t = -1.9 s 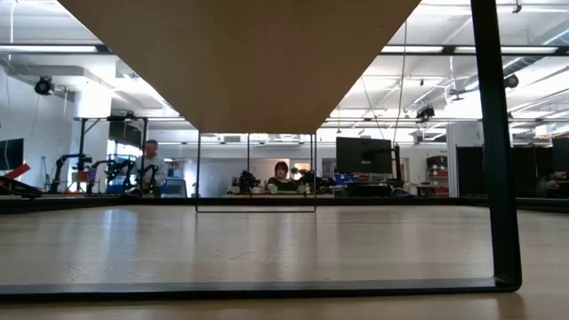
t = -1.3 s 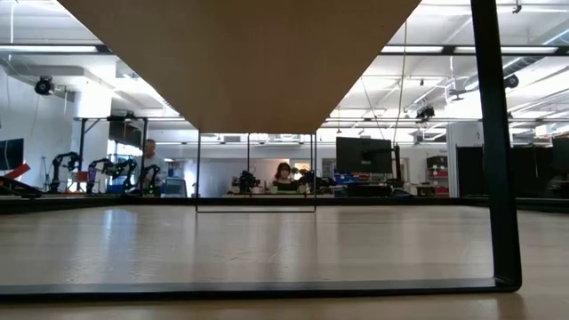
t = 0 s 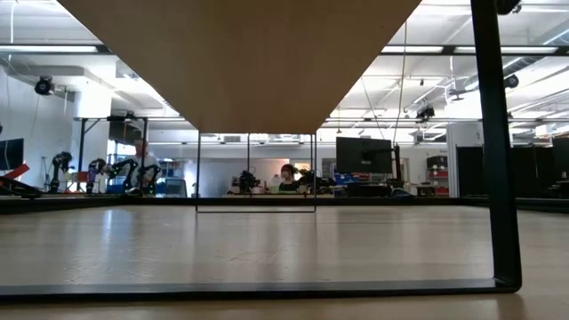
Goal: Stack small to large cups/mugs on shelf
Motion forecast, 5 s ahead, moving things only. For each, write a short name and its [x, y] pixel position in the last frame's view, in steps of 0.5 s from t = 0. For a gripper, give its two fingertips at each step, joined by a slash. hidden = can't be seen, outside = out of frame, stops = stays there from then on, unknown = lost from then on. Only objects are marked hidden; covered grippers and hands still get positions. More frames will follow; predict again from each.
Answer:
left gripper: outside outside [100, 37]/[71, 7] [100, 53]/[56, 17] [104, 68]/[51, 29] [105, 73]/[49, 36] stops
right gripper: outside [485, 32]/[507, 4] [483, 41]/[510, 9] [481, 60]/[512, 26] [478, 75]/[513, 39] [474, 90]/[511, 53] [473, 96]/[511, 58] stops

